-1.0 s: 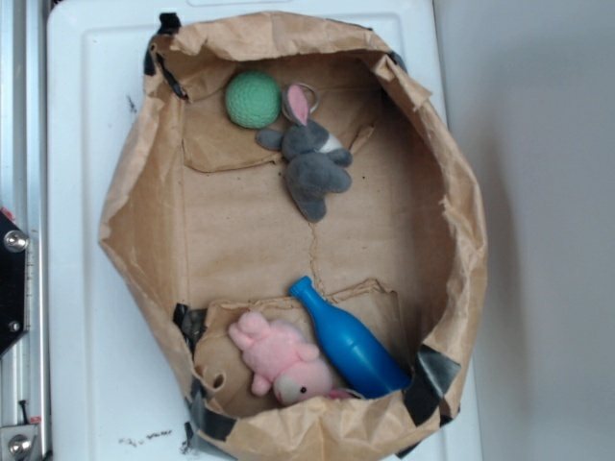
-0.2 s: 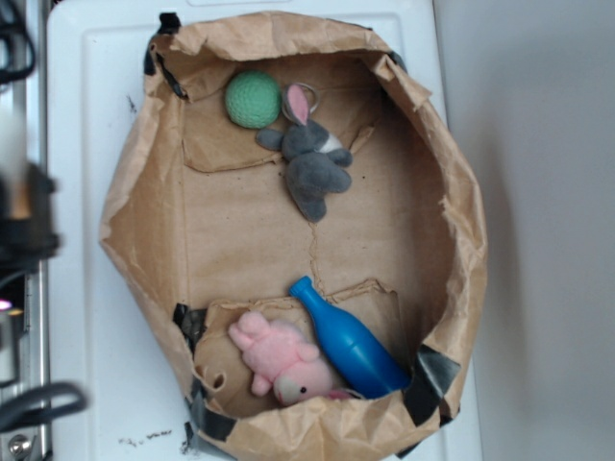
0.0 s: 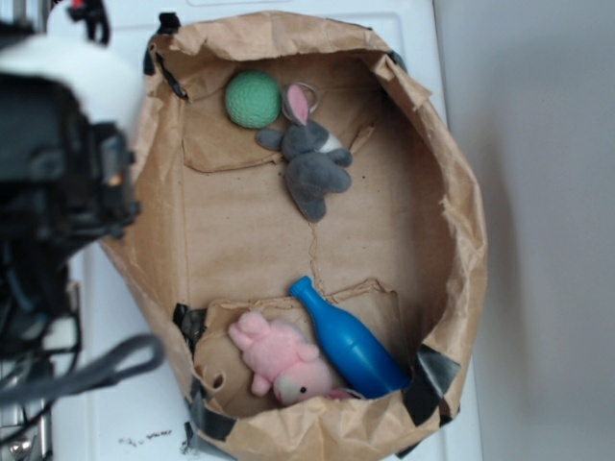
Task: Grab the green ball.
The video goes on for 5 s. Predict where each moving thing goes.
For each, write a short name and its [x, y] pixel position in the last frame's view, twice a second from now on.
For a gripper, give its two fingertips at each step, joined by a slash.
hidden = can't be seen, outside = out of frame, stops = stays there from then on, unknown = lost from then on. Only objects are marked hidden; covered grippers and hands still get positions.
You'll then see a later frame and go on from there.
black robot gripper: [58, 216]/[58, 130] [166, 160]/[166, 78] [187, 149]/[187, 67] [202, 118]/[238, 82] [216, 86]/[288, 96] [236, 104]/[299, 120] [231, 106]/[288, 134] [222, 103]/[279, 138] [213, 101]/[269, 142] [215, 115]/[270, 156] [217, 134]/[271, 175]

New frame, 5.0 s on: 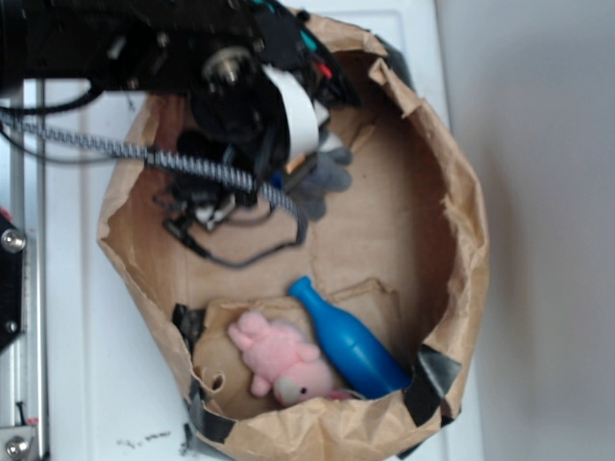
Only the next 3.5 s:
green ball: hidden hidden [253, 99] hidden hidden [274, 111] [295, 115] [319, 148]
gray plush rabbit: [309, 157] [309, 157] [309, 157] [305, 159] [307, 160] [312, 164] [303, 166] [296, 166]
black robot gripper: [217, 134]/[271, 175] [214, 85]/[273, 122] [221, 79]/[283, 111] [237, 84]/[291, 111] [240, 85]/[293, 111] [248, 95]/[302, 117] [265, 107]/[325, 114] [283, 148]/[354, 134]

